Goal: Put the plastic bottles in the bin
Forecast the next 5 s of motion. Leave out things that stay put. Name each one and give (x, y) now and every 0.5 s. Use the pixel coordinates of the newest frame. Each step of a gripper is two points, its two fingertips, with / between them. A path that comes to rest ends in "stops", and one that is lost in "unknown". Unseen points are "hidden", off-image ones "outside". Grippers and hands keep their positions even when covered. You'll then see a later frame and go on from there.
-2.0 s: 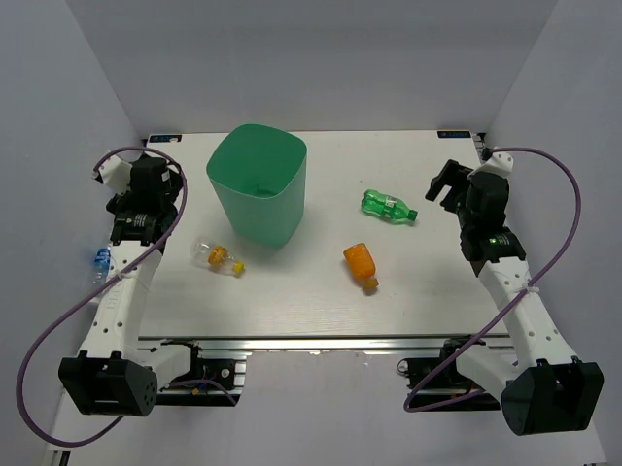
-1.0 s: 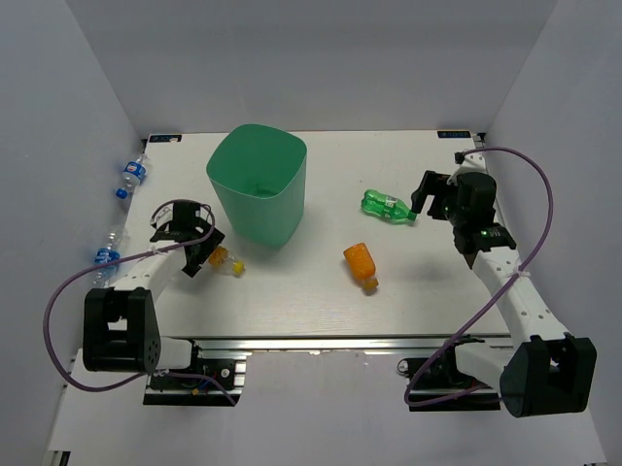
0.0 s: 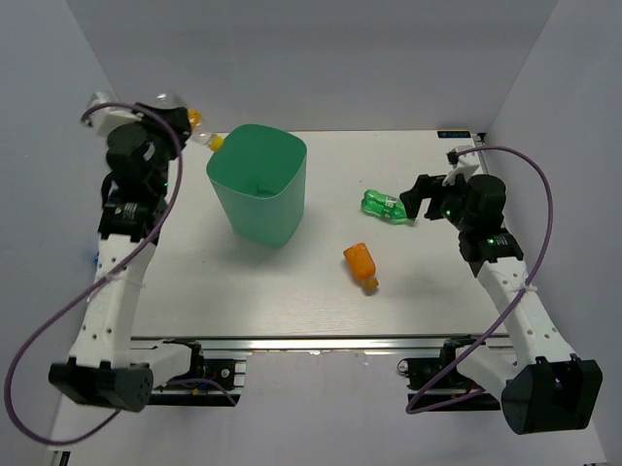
clear bottle with yellow cap: (187, 118) (263, 192) (263, 192) (263, 192) (263, 192) (263, 192) hidden hidden hidden hidden hidden
orange bottle: (361, 265) (361, 265) (361, 265) (365, 272) (332, 158) (256, 162) hidden hidden hidden hidden hidden
robot's left gripper: (178, 121)/(187, 109) (227, 141)/(253, 123) (174, 152)/(199, 128) (140, 224)/(157, 195) (140, 221)/(156, 192) (120, 204)/(147, 181) (111, 207)/(137, 186) (125, 267)/(128, 238) (127, 274)/(115, 247) (125, 272)/(109, 248) (111, 268)/(98, 251)
robot's right gripper: (400, 195)/(430, 190) (360, 225)/(386, 212) (351, 240)/(376, 226) (353, 273)/(370, 264) (316, 163)/(334, 150) (239, 130)/(258, 111) (278, 115)/(304, 90) (342, 142)/(372, 125) (349, 151)/(378, 137) (351, 164)/(378, 150) (353, 168)/(380, 153)

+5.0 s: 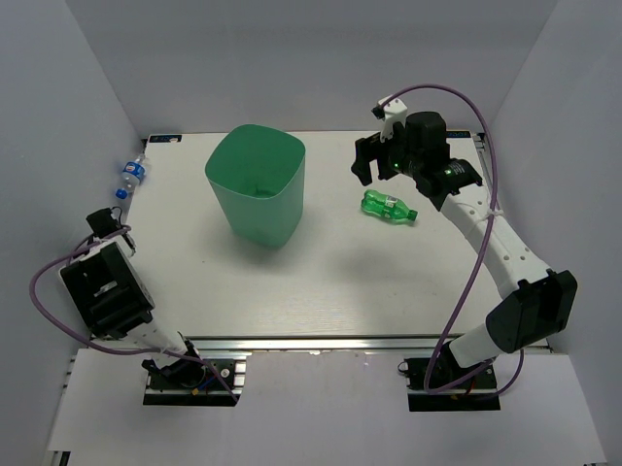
green bottle: (388, 207) (388, 207) (388, 207) (388, 207) (388, 207) (388, 207) (387, 207) (366, 192) (299, 137) (269, 178) (281, 180)
large clear bottle with blue label: hidden (108, 249) (137, 177) (193, 113) (235, 145) (253, 177) (262, 193) (262, 193) (262, 193) (259, 193) (254, 190)
robot's left gripper: (109, 265)/(99, 252) (110, 256)/(110, 256) (141, 181)/(141, 181) (212, 117)/(212, 117) (222, 150)/(250, 143) (214, 121)/(248, 111) (142, 159)/(167, 138) (143, 190)/(166, 170) (152, 196)/(174, 176) (151, 194)/(173, 176) (120, 181)/(148, 168)
robot's right gripper: (353, 168)/(380, 153) (358, 177)/(386, 164) (366, 173)/(394, 163) (377, 172)/(405, 163) (380, 177)/(406, 162) (385, 200)/(402, 180) (382, 219)/(397, 201) (380, 201)/(392, 188) (301, 154)/(315, 130) (247, 169)/(261, 139) (291, 152)/(312, 122)

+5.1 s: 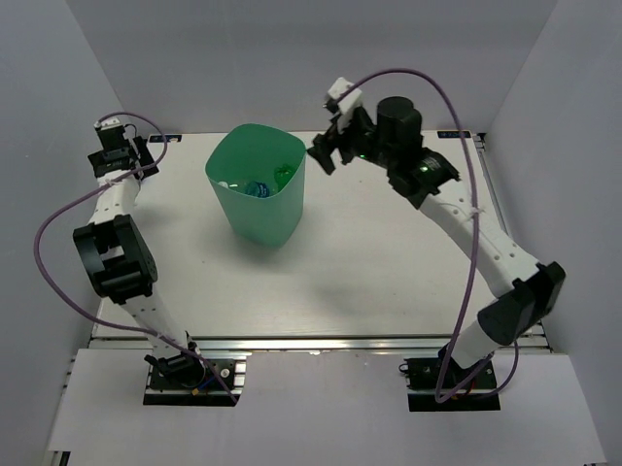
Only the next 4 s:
small clear bottle with blue cap: hidden hidden hidden (129, 139) (219, 118) (272, 157) (250, 187) stops
robot's left gripper: (117, 181)/(146, 170) (114, 178)/(142, 175) (120, 180)/(139, 178) (119, 139)/(139, 130) (213, 126)/(233, 124) (248, 149)/(276, 150) (212, 109)/(245, 105) (162, 150)/(188, 135) (164, 169)/(188, 153)
robot's right gripper: (307, 149)/(330, 121) (359, 151)/(388, 133) (370, 150)/(402, 134) (377, 167)/(410, 152) (374, 172)/(406, 158) (381, 184)/(413, 171) (388, 182)/(420, 171) (390, 185)/(421, 176) (377, 190)/(406, 186)

